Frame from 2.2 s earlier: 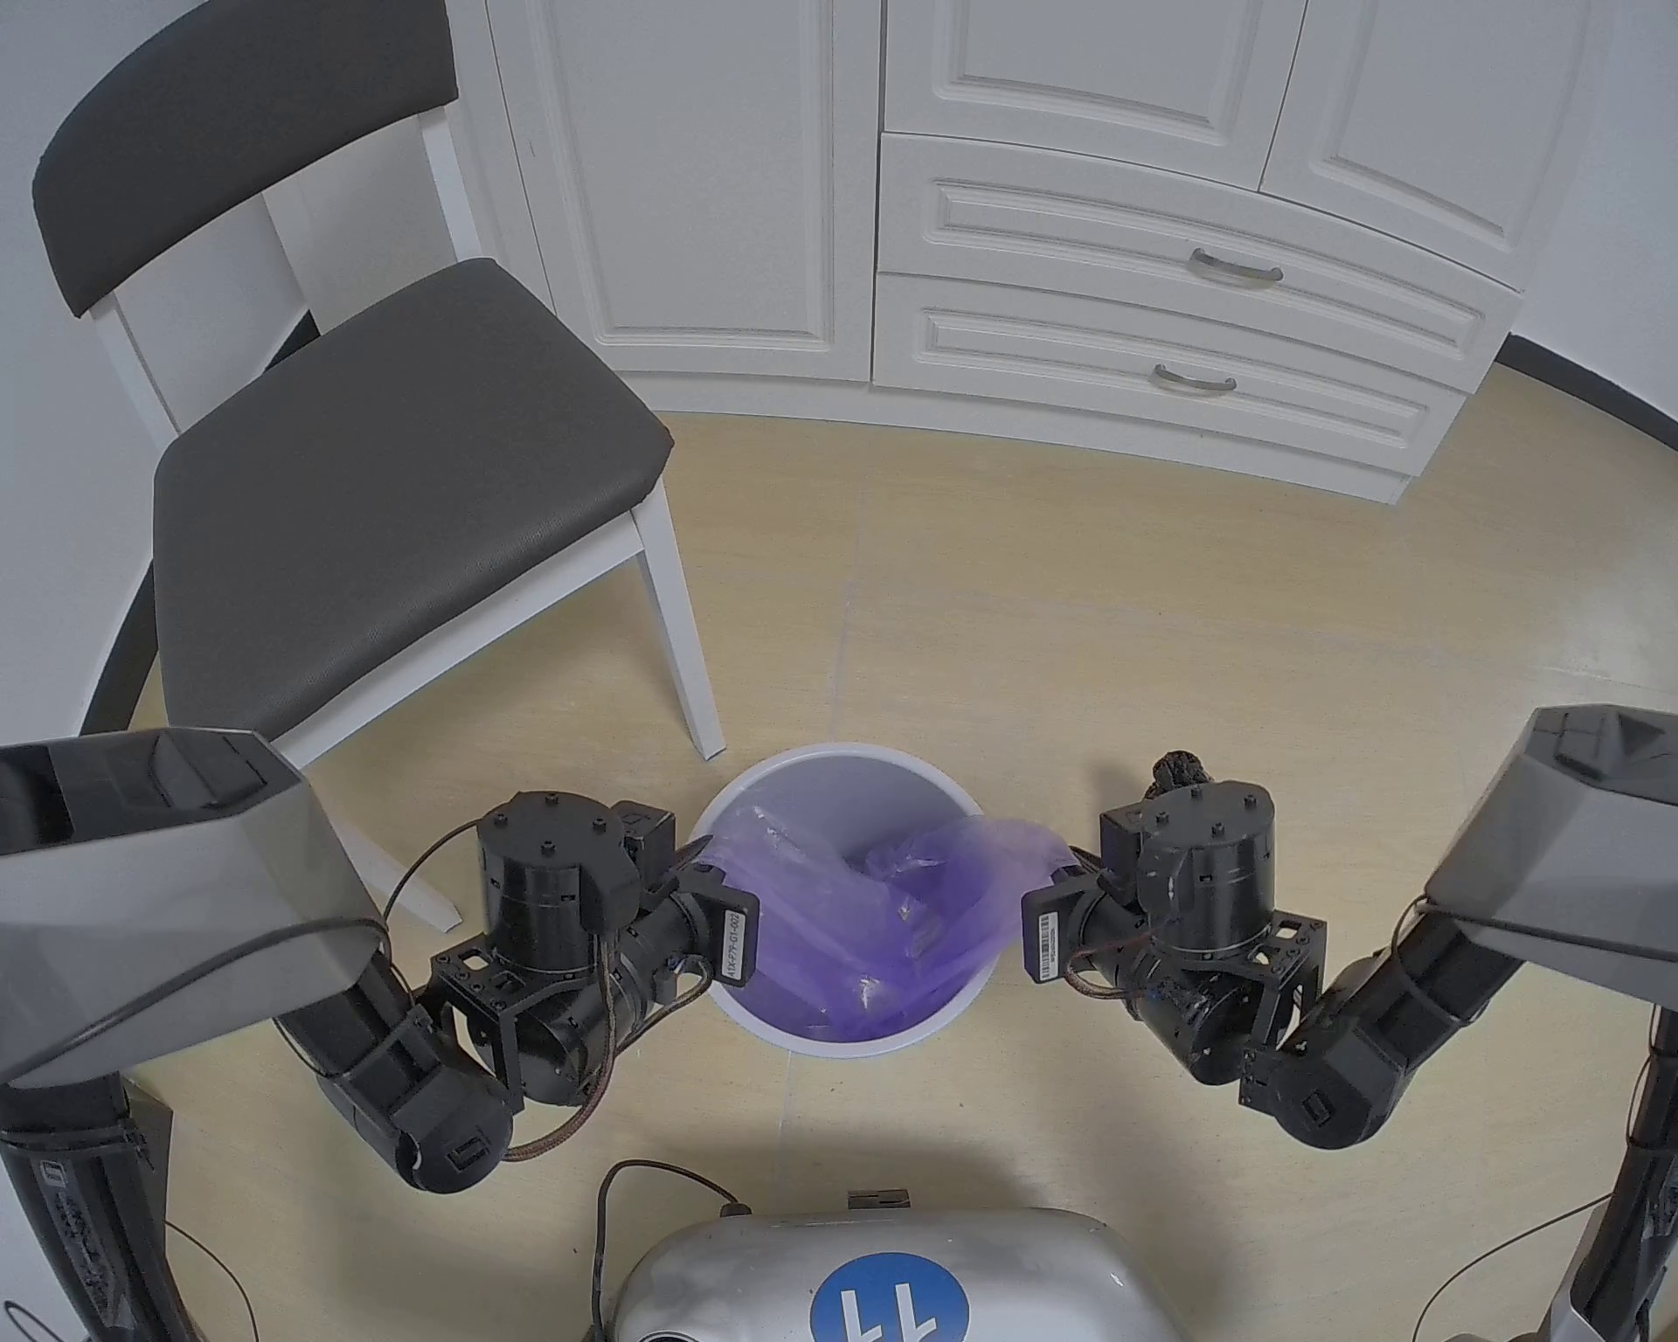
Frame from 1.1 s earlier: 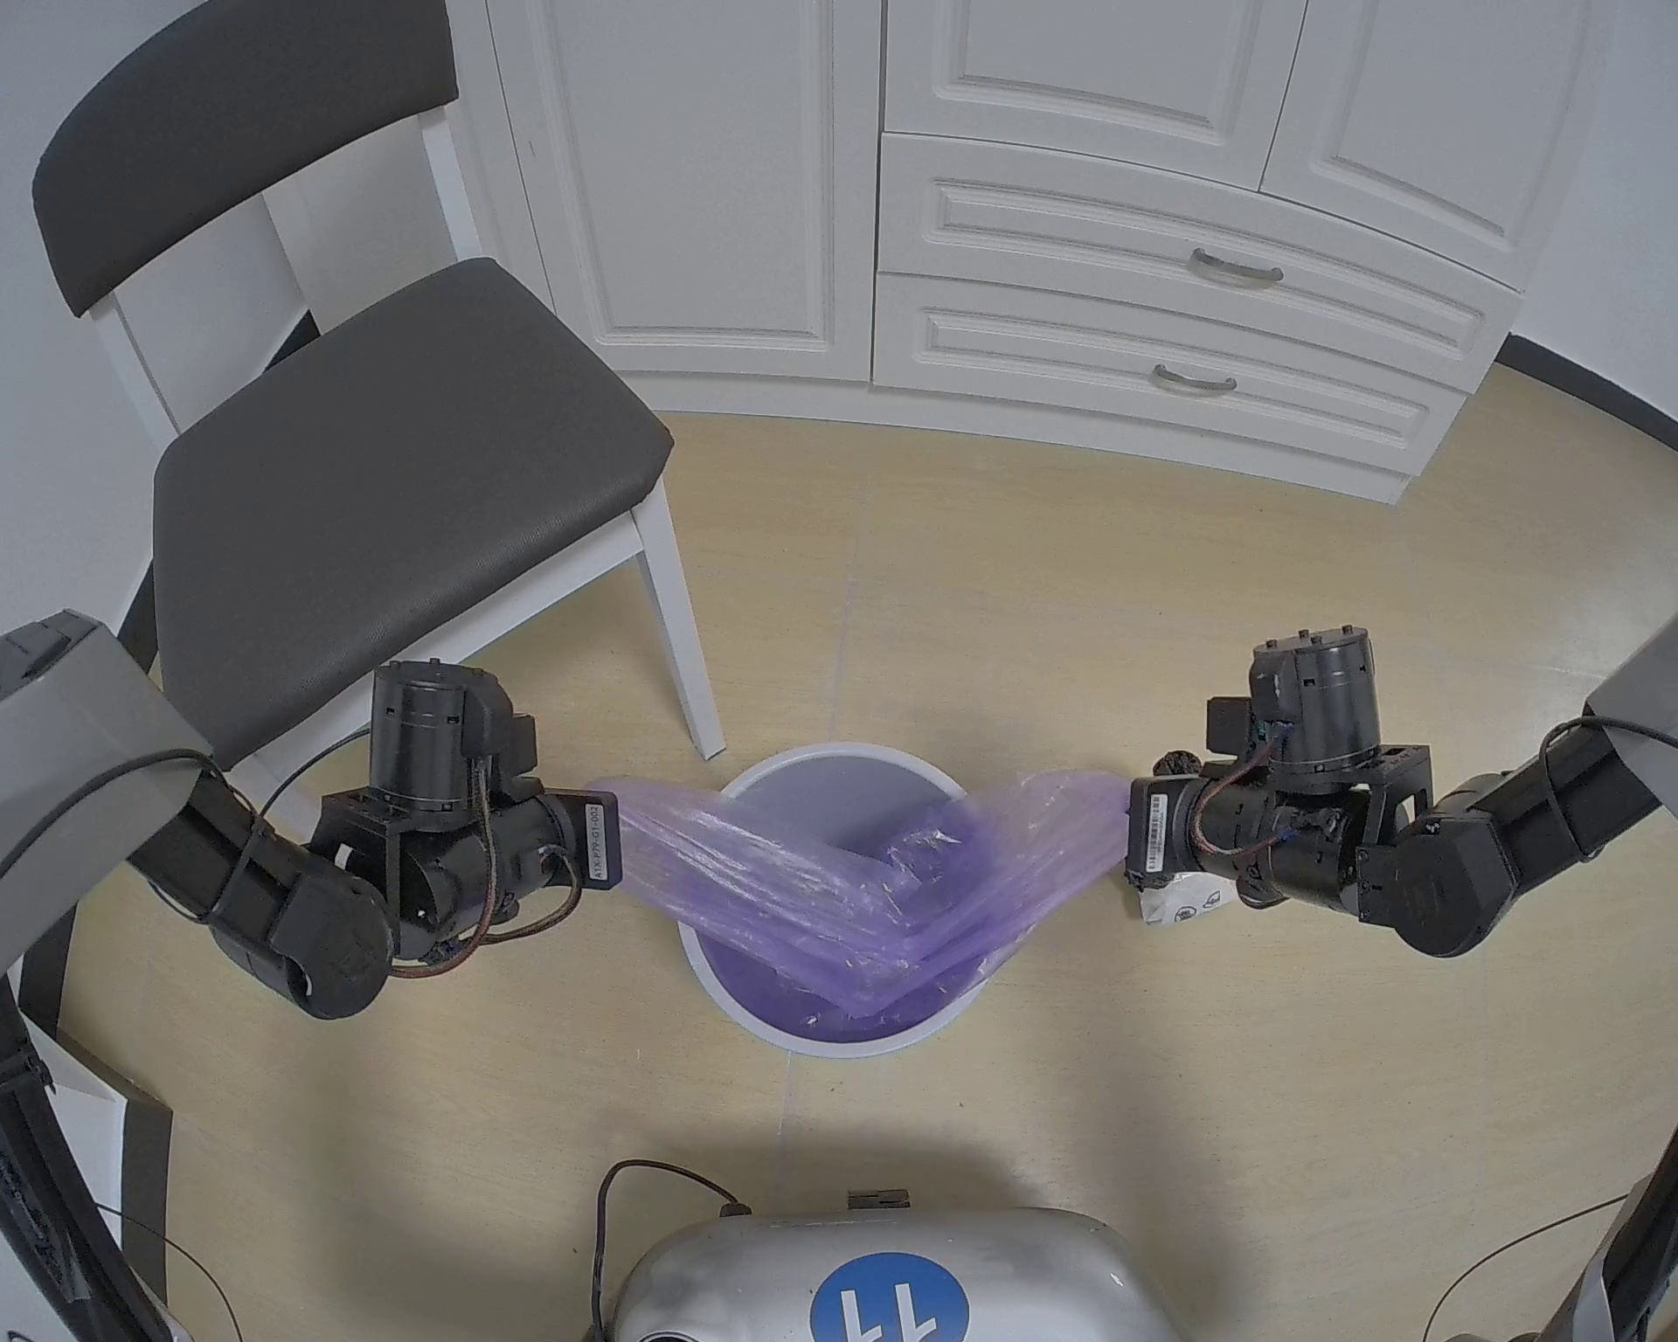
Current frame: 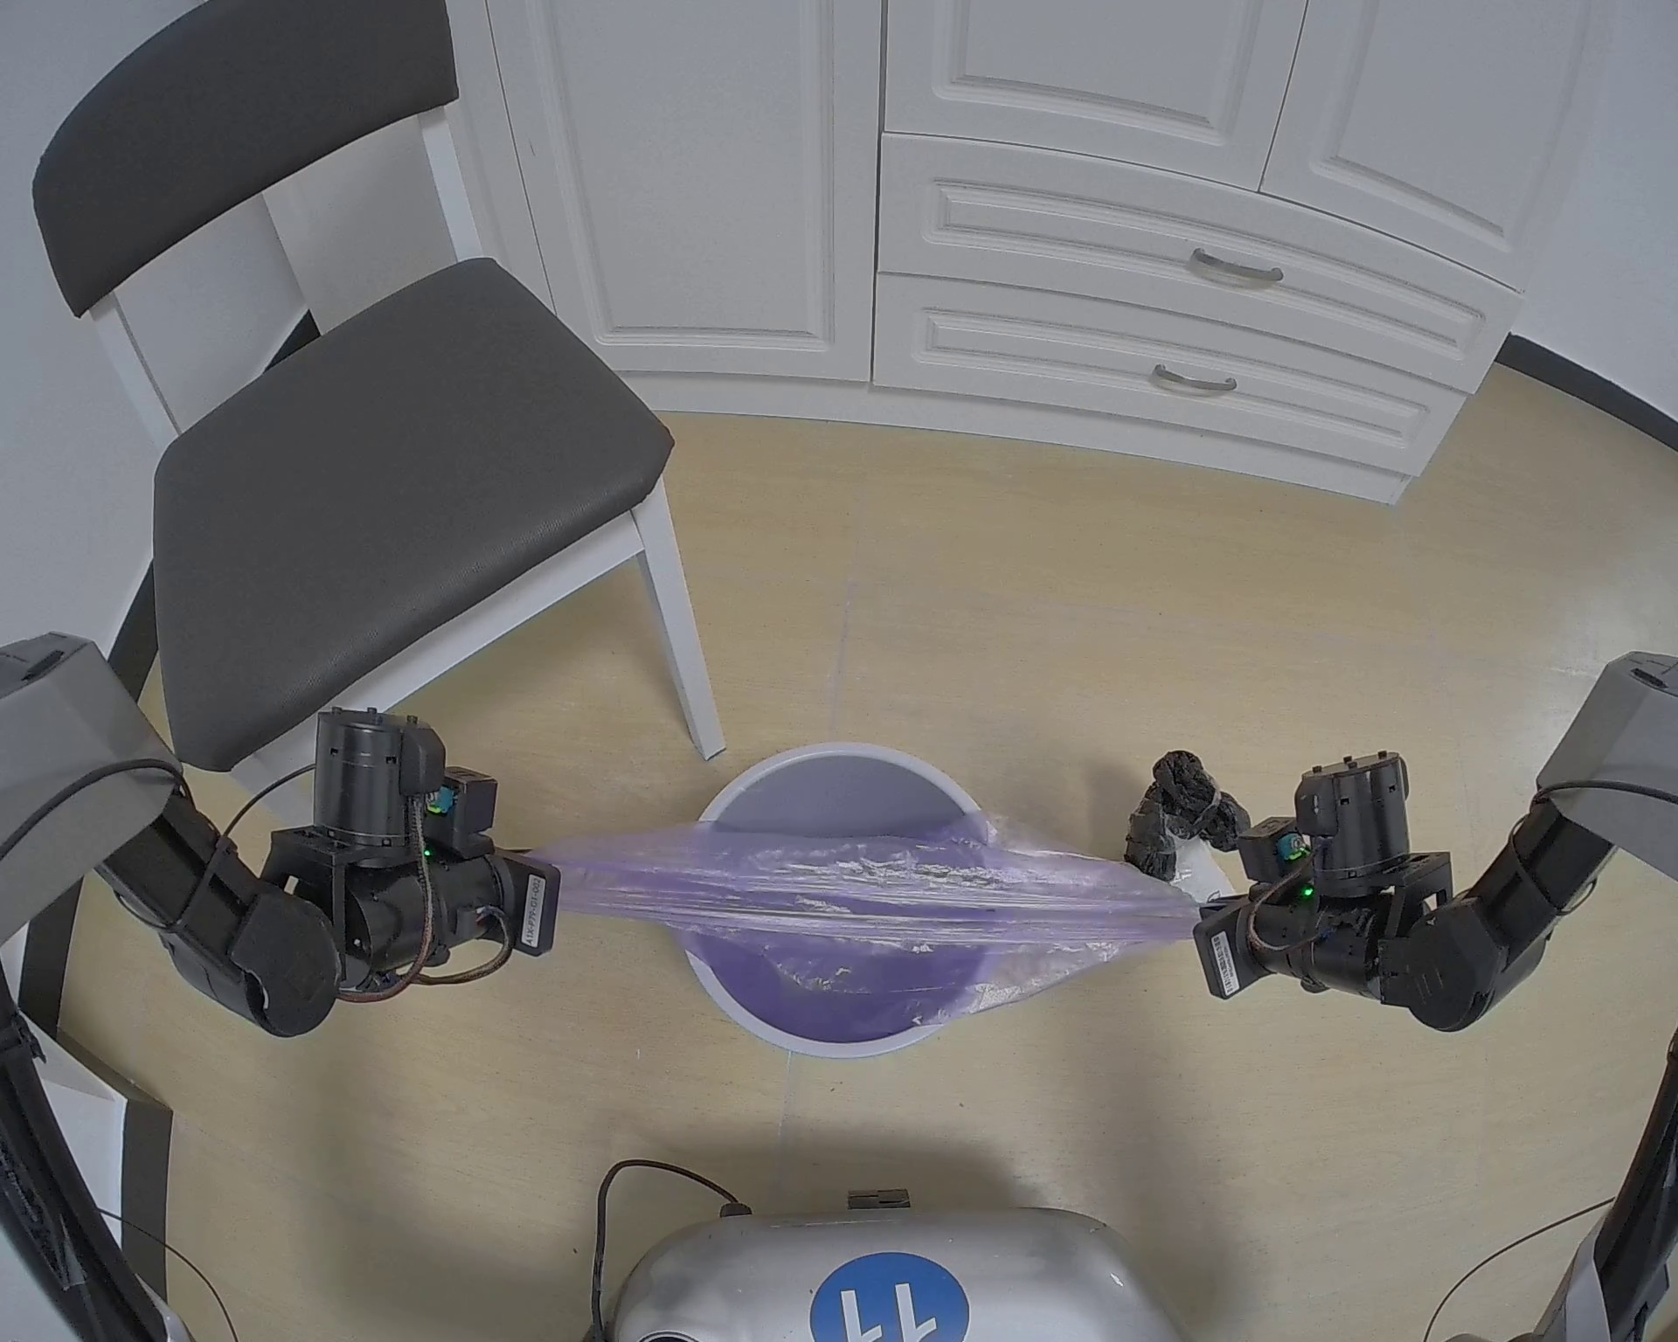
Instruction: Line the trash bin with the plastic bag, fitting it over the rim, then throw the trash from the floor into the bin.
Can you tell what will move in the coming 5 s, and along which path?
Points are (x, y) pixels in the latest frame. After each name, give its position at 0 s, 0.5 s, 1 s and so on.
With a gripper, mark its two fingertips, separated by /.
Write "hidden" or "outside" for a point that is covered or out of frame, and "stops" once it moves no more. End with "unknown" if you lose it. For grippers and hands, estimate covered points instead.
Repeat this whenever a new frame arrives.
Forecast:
purple plastic bag: (873, 917) (871, 920) (873, 933) (865, 951) (859, 941) (857, 949) (857, 962) (851, 933) (847, 902) stops
white round trash bin: (842, 899) (842, 899) (842, 899) (842, 899) (842, 899) (842, 899) (842, 899) (840, 884) (837, 853) stops
robot's left gripper: (533, 860)/(540, 862) (567, 877)/(574, 879) (545, 927)/(552, 929) (516, 971)/(522, 975) (523, 954)/(529, 958) (511, 982)/(516, 986) (498, 1017)/(503, 1022) (508, 986)/(514, 990) (530, 907)/(536, 910) (512, 890)/(518, 893) (509, 888)/(515, 892)
robot's right gripper: (1214, 912)/(1220, 909) (1179, 907)/(1185, 904) (1201, 952)/(1206, 948) (1232, 1005)/(1236, 1000) (1208, 993)/(1213, 988) (1217, 1003)/(1221, 998) (1231, 1035)/(1235, 1030) (1201, 1009)/(1205, 1004) (1168, 928)/(1174, 924) (1177, 894)/(1182, 890) (1151, 802)/(1157, 801)

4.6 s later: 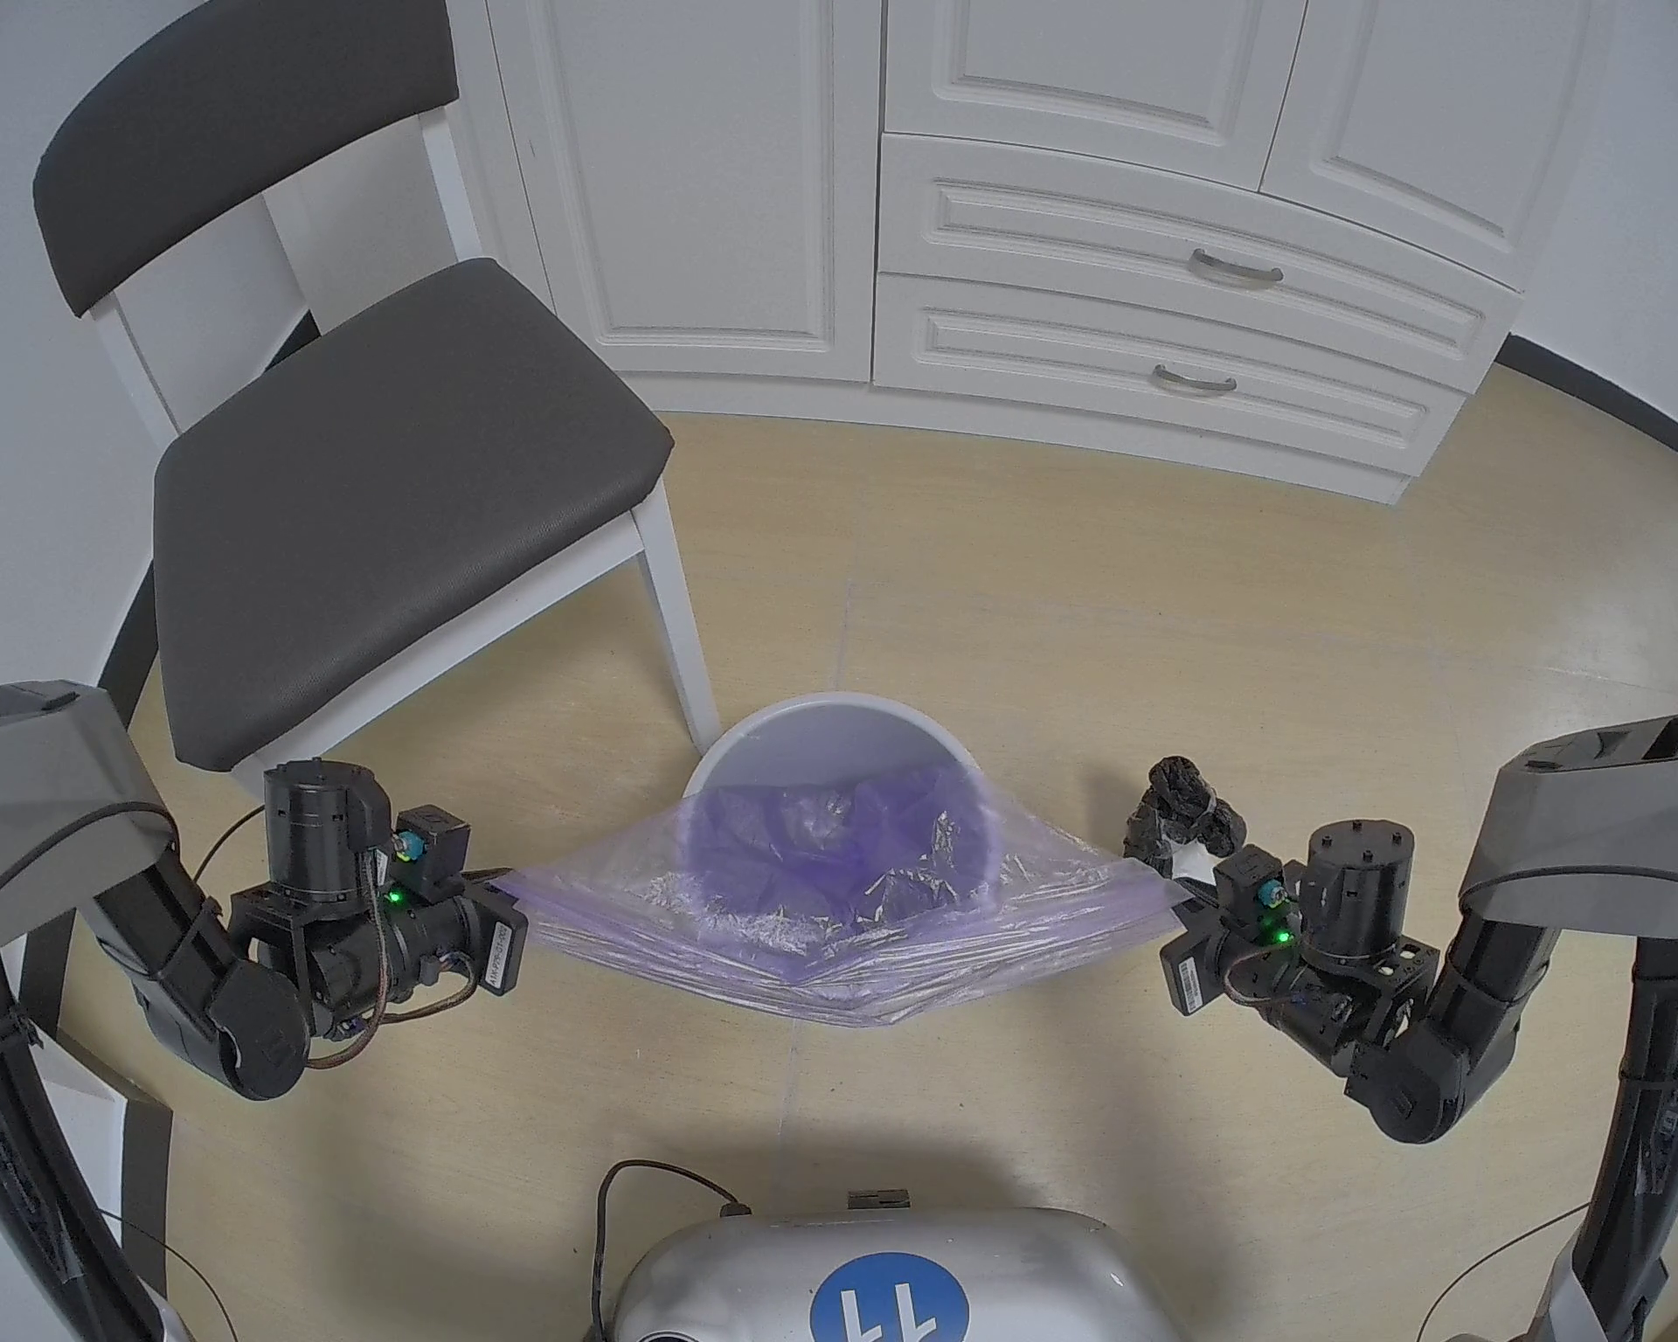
purple plastic bag: (844, 894) (844, 889) (853, 892) (883, 885) (916, 874) (916, 895) (896, 921) (885, 918) (879, 902) stops
robot's left gripper: (511, 880)/(517, 883) (508, 896)/(514, 899) (511, 947)/(517, 950) (577, 903)/(583, 906) (626, 864)/(632, 865) (579, 950)/(586, 953) (548, 976)/(554, 980) (547, 988)/(553, 991) (563, 955)/(568, 959) (570, 901)/(576, 904) (566, 892)/(572, 895)
robot's right gripper: (1175, 895)/(1180, 891) (1146, 798)/(1152, 796) (1186, 883)/(1191, 881) (1225, 877)/(1231, 875) (1261, 845)/(1267, 843) (1269, 901)/(1275, 898) (1245, 984)/(1250, 980) (1250, 982)/(1255, 978) (1202, 918)/(1207, 914) (1151, 863)/(1157, 860) (1130, 834)/(1136, 831)

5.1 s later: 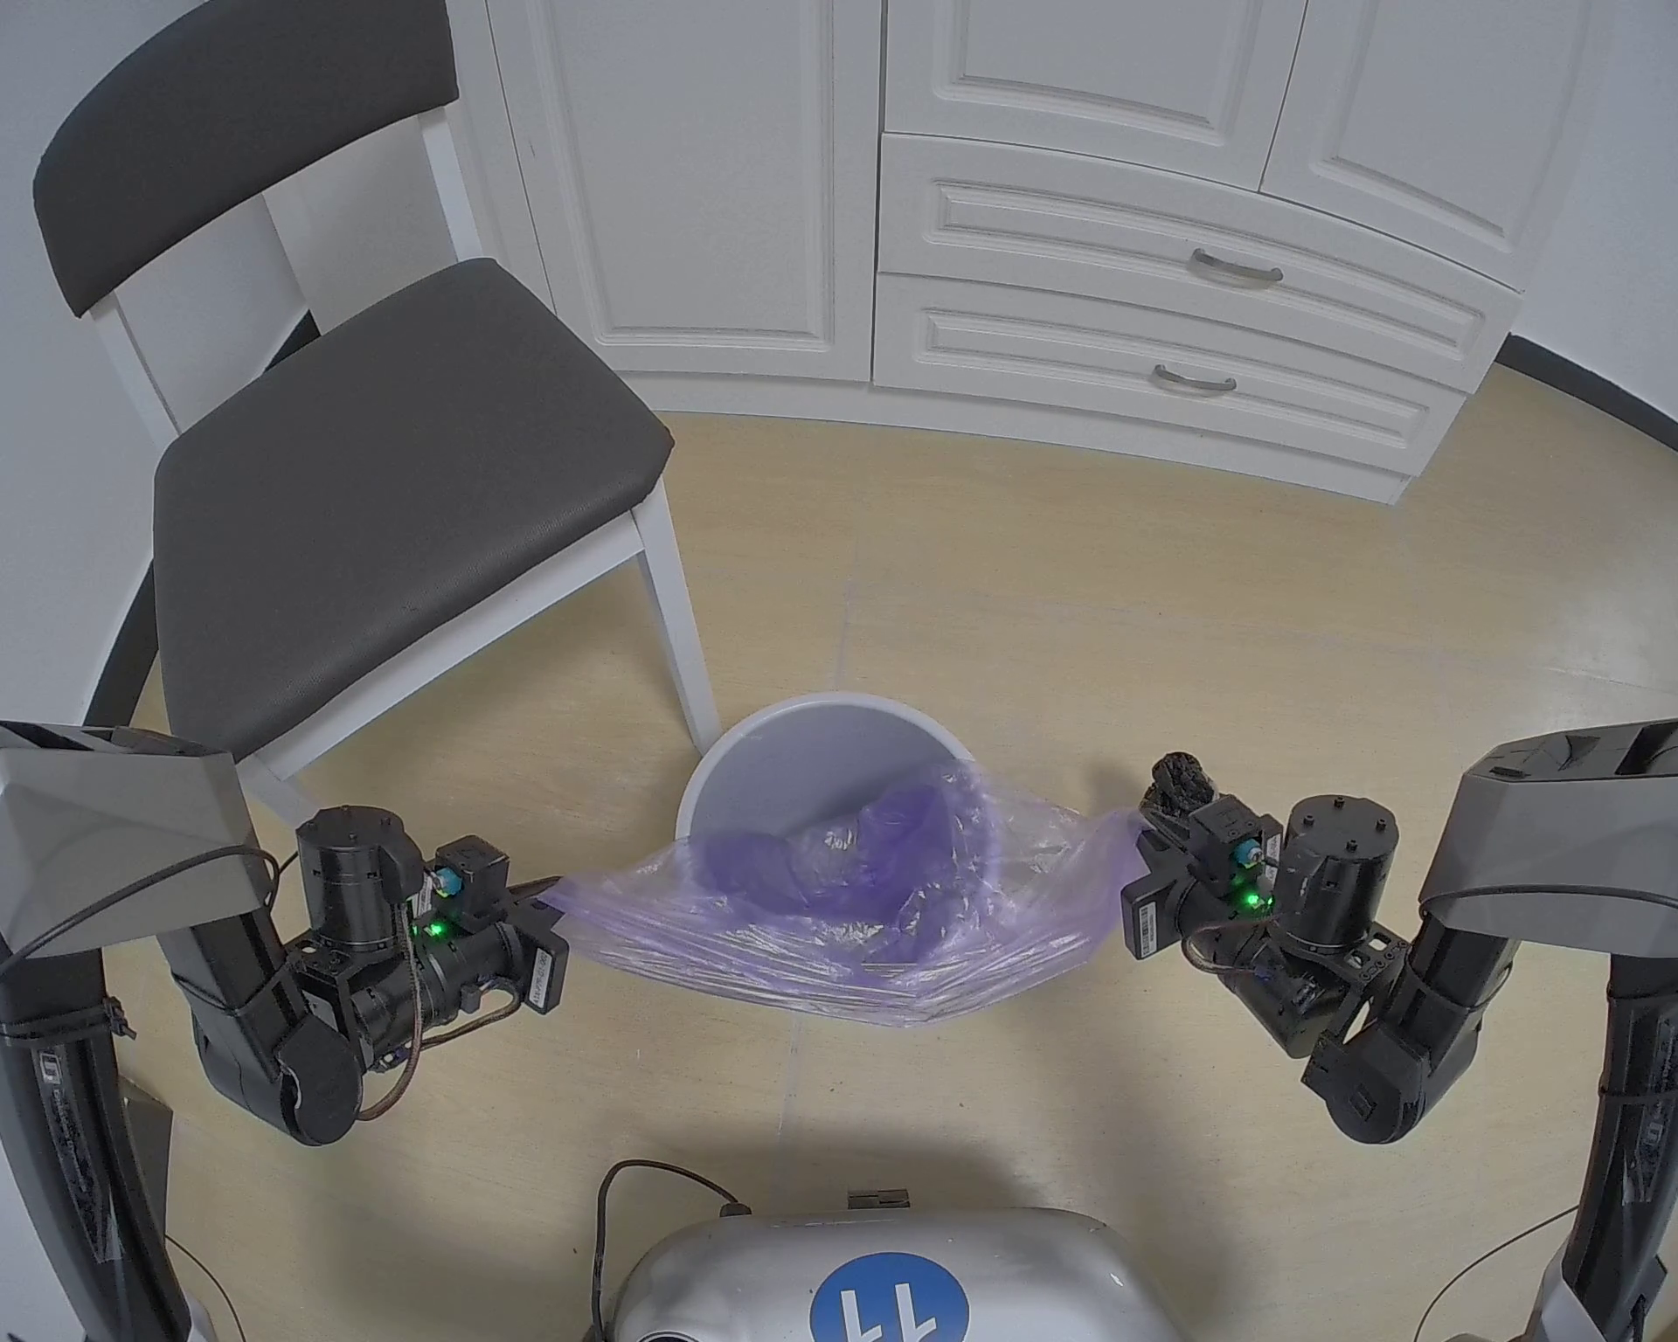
robot's left gripper: (562, 887)/(568, 891) (535, 909)/(540, 912) (530, 915)/(536, 918) (542, 920)/(548, 923) (539, 918)/(544, 921) (529, 902)/(535, 905) (526, 897)/(532, 900) (530, 902)/(536, 905) (503, 890)/(570, 927) (482, 876)/(585, 931) (476, 872)/(580, 927)
robot's right gripper: (1137, 822)/(1143, 820) (1169, 799)/(1175, 797) (1153, 815)/(1159, 813) (1137, 839)/(1143, 836) (1117, 847)/(1134, 839) (1070, 898)/(1180, 828) (1103, 873)/(1211, 800) (997, 925)/(1123, 848) (863, 997)/(973, 874) (843, 995)/(925, 872) (844, 957)/(918, 848)

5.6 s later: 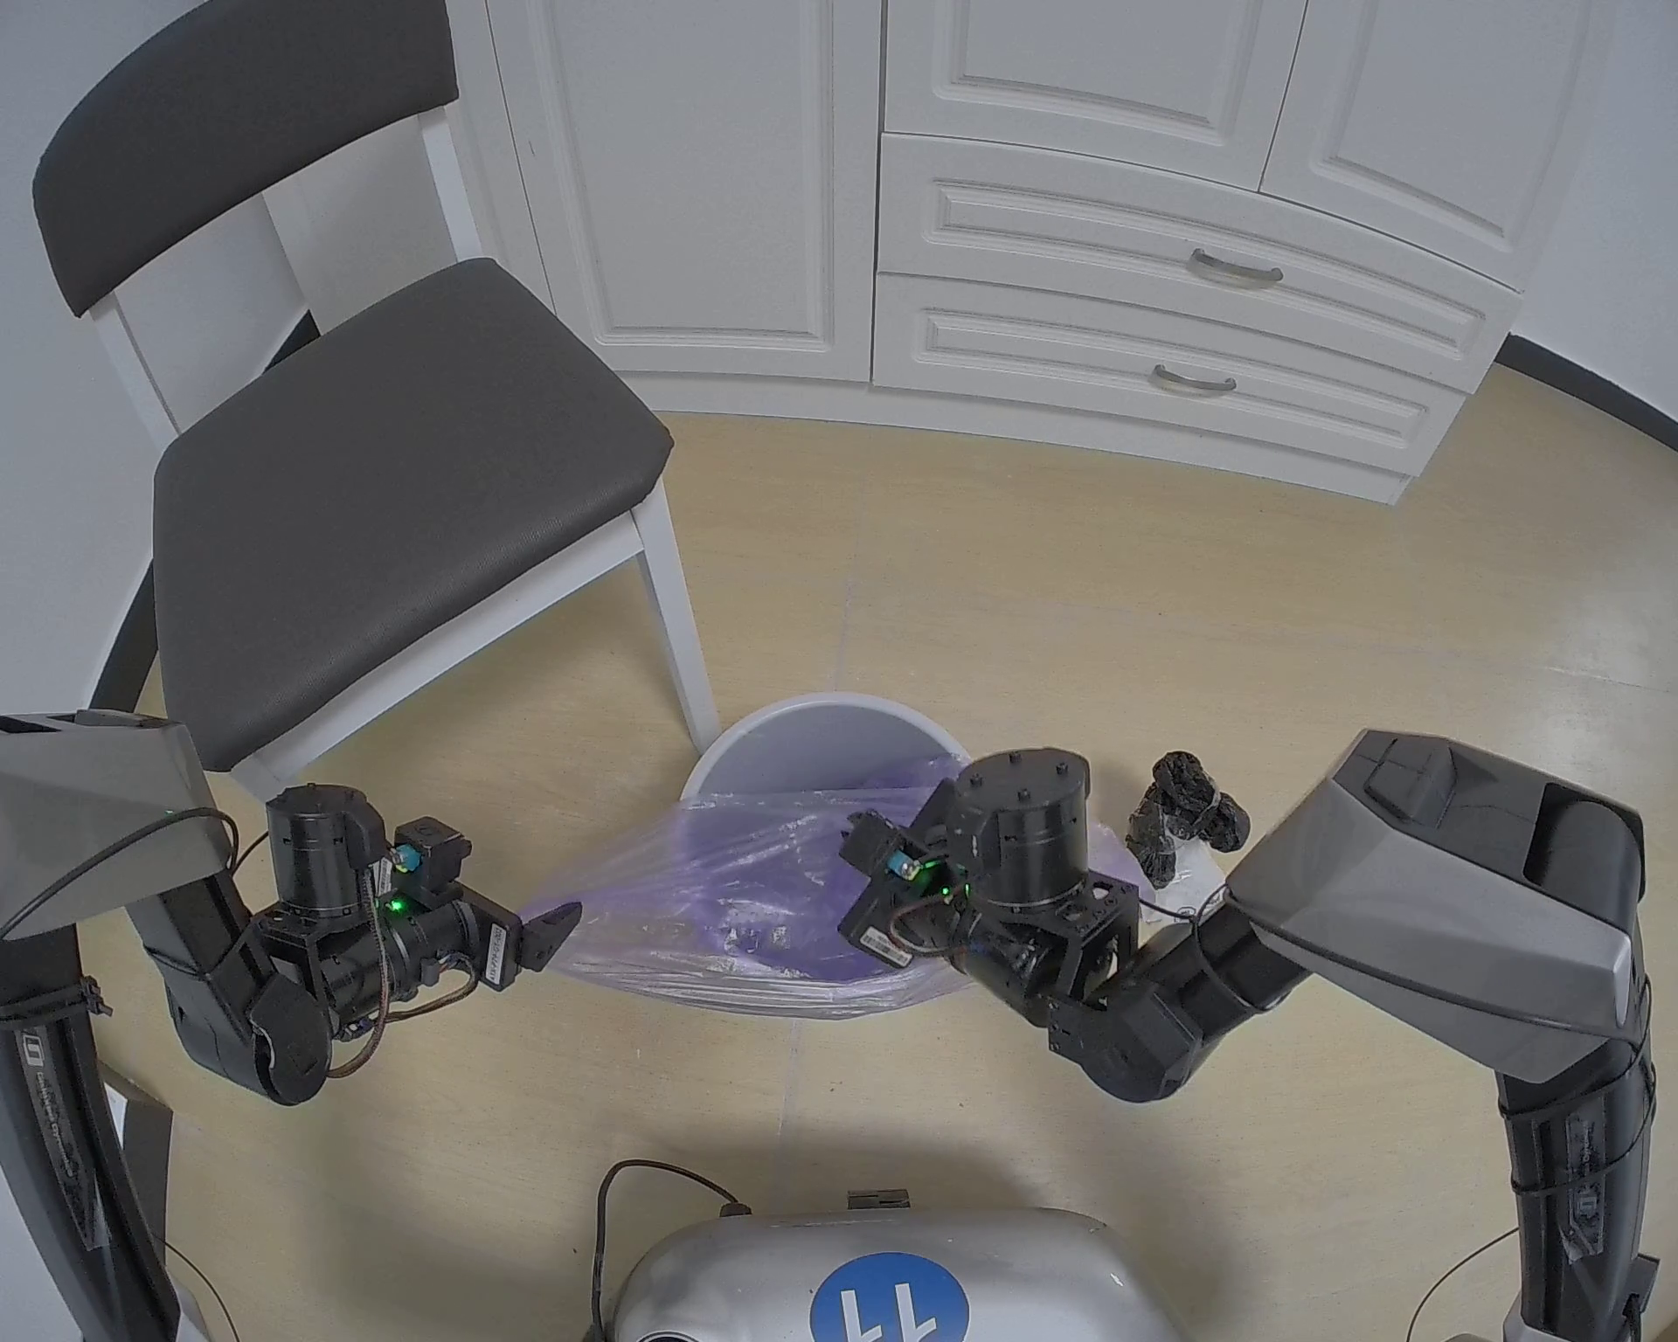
purple plastic bag: (836, 896) (821, 828) (818, 823) (814, 821) (813, 823) (813, 823) (818, 823) (818, 820) (818, 819) (818, 821) (817, 841)
robot's left gripper: (466, 850)/(572, 906) (450, 822)/(559, 880) (444, 805)/(554, 865) (466, 816)/(577, 877) (495, 819)/(608, 874) (541, 819)/(664, 858) (530, 791)/(655, 809) (511, 770)/(634, 779) (523, 775)/(643, 779) (514, 764)/(629, 753) (531, 785)/(641, 769)
robot's right gripper: (853, 830)/(857, 824) (824, 636)/(829, 631) (832, 628)/(838, 625) (778, 623)/(875, 581) (777, 731)/(892, 642) (894, 736)/(1044, 702) (971, 831)/(1106, 810) (978, 758)/(1105, 769) (973, 723)/(1094, 743) (957, 709)/(1074, 734) (971, 723)/(1077, 750)

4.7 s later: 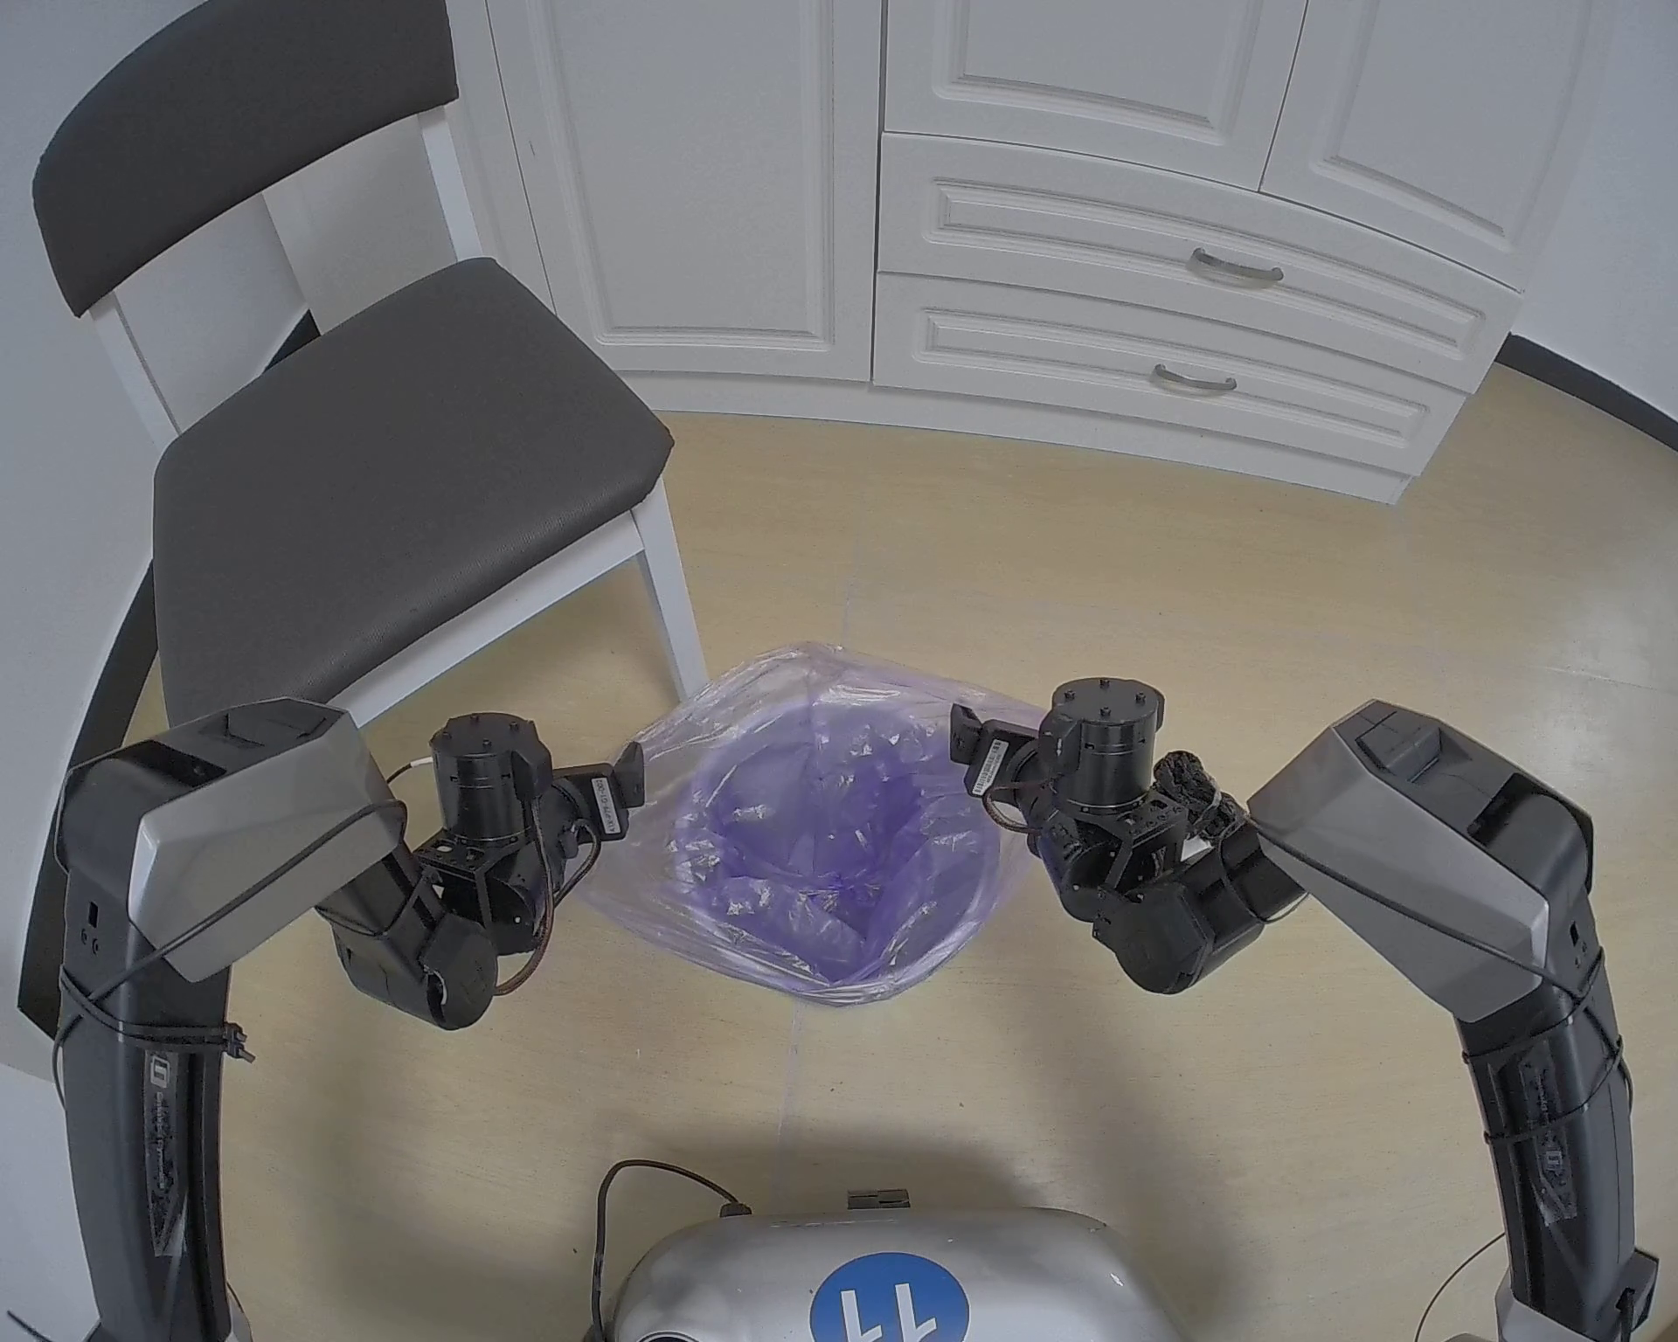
purple plastic bag: (818, 823) (816, 857) (817, 873) (818, 873) (816, 876) (814, 882) stops
robot's left gripper: (517, 766)/(630, 751) (531, 814)/(639, 800) (522, 815)/(631, 802) (489, 837)/(605, 845) (487, 849)/(604, 863) (487, 846)/(604, 860) (500, 871)/(616, 888) (514, 920)/(622, 938) (536, 933)/(642, 940) stops
robot's right gripper: (964, 708)/(1076, 735) (971, 740)/(1075, 766) (975, 743)/(1083, 765) (1020, 843)/(1138, 819) (999, 898)/(1111, 873) (1000, 932)/(1105, 910) (1003, 930)/(1115, 899) (1022, 874)/(1138, 837) (1006, 842)/(1117, 820) (987, 916)/(1090, 911) (975, 897)/(1078, 907)

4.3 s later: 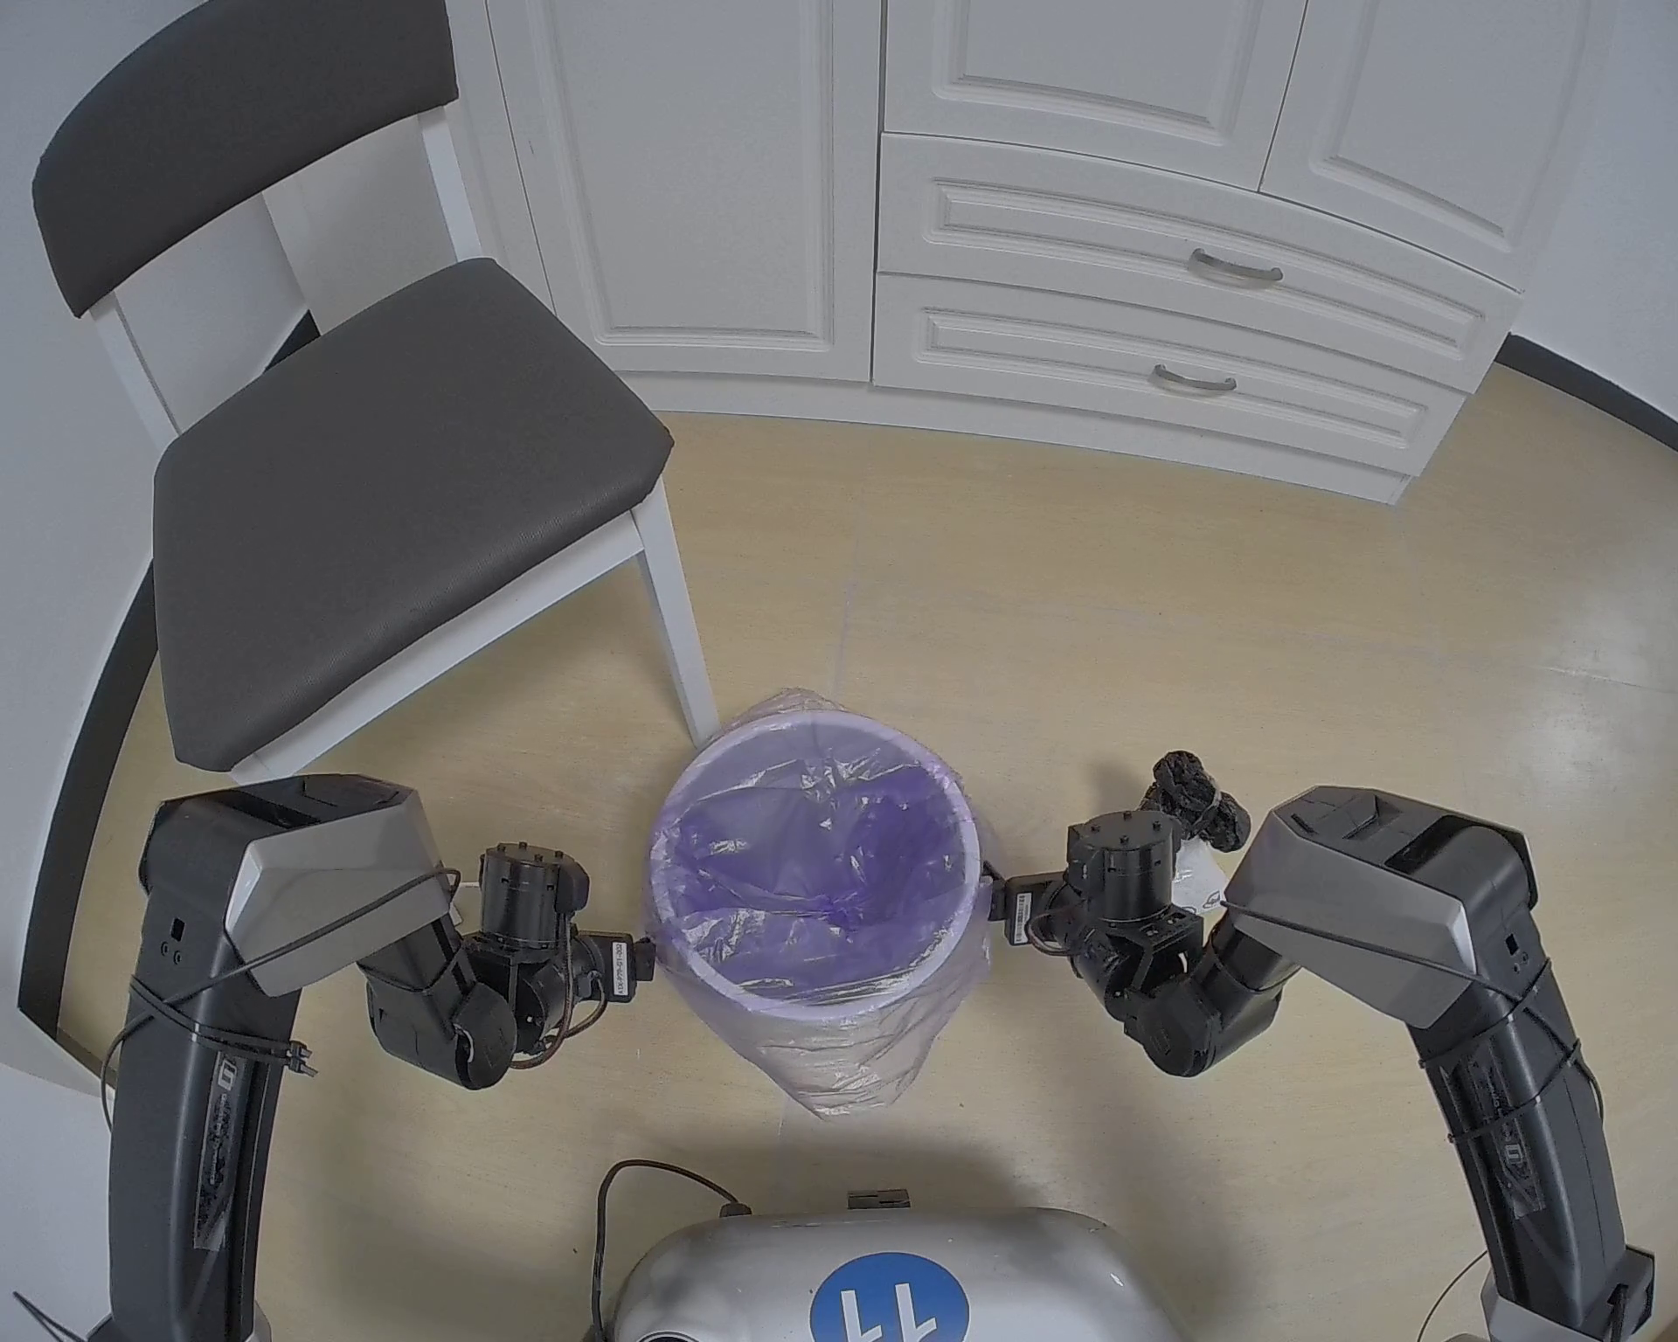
robot's left gripper: (539, 936)/(644, 943) (540, 929)/(646, 935) (533, 935)/(640, 952) (490, 867)/(607, 910) (608, 764)/(741, 817) (768, 802)/(775, 804) (809, 830)/(816, 833) (809, 827)/(815, 829) (802, 834)/(808, 835) (799, 821)/(805, 822) (776, 898)/(782, 900)
robot's right gripper: (989, 869)/(1095, 855) (978, 898)/(1079, 910) (985, 914)/(1093, 906) (1042, 863)/(1159, 830) (1101, 726)/(1231, 700) (1167, 679)/(1302, 639) (1176, 690)/(1309, 648) (1166, 715)/(1294, 671) (1157, 737)/(1281, 691) stops

